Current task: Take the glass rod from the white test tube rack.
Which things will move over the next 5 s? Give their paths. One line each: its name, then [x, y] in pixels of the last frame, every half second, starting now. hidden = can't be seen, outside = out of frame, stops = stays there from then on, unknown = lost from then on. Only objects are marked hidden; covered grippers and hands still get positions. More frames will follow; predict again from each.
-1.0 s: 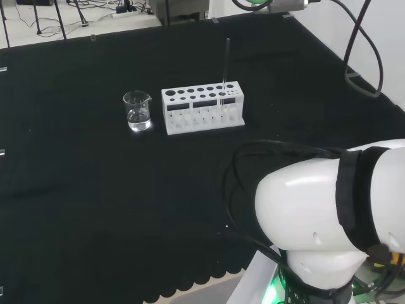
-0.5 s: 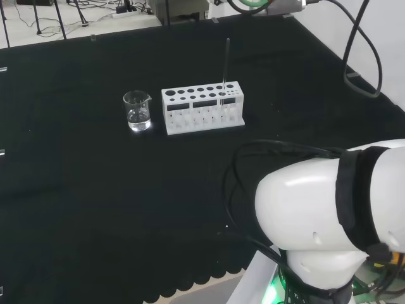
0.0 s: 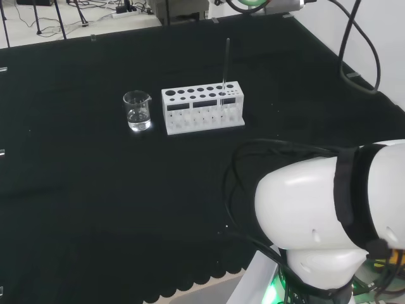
robot's hand: outside outside outside outside outside outside outside outside [223, 10] [220, 27] [219, 37]

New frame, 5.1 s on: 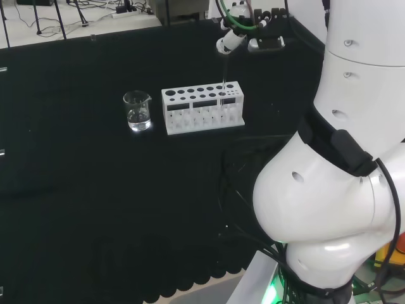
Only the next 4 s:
clear glass rod: [225, 78] [225, 78] [224, 78] [223, 78] [222, 77] [222, 77] [221, 70] [222, 51] [222, 36]
robot's hand: [219, 38] [225, 50] [226, 53] [226, 56] [224, 58] [216, 56] [222, 43] [223, 25] outside

